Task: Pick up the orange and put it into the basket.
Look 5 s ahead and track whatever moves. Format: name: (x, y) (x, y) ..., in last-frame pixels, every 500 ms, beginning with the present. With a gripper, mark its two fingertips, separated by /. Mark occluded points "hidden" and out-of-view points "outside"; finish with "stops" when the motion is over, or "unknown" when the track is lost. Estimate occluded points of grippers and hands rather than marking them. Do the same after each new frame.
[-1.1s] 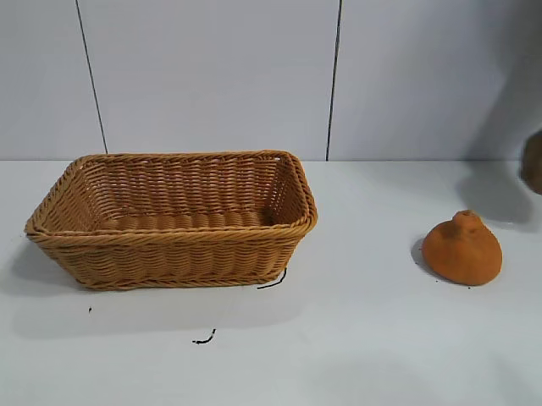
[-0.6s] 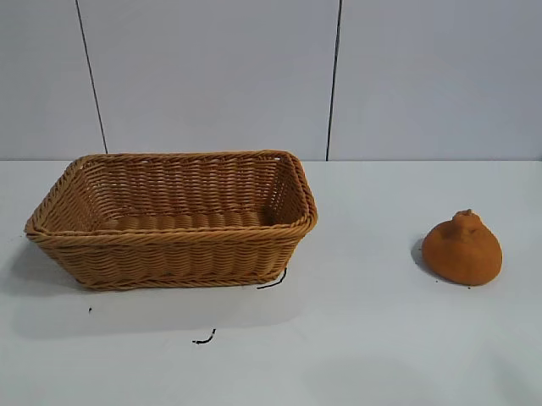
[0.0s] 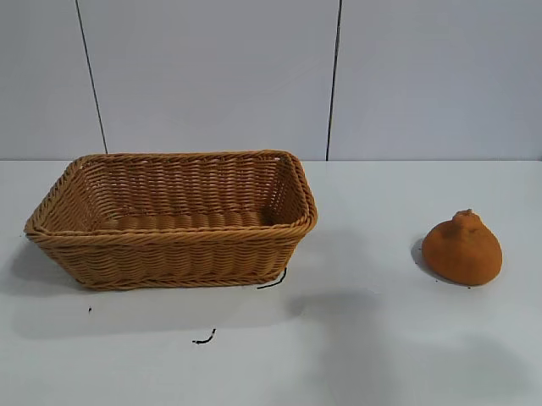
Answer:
orange with a knobby top: (462, 249) (462, 249) (462, 248) (462, 236) (453, 112) (334, 70) (224, 146) (205, 211) stops
black robot gripper: outside (476, 153)/(540, 153) (431, 228)/(506, 227) (453, 240)/(485, 225) (447, 117)/(478, 99) (328, 74)/(359, 54) (219, 149)/(246, 131) (194, 175)/(234, 160) (186, 107)/(256, 96) (342, 97)/(410, 91) (418, 145)/(470, 140)

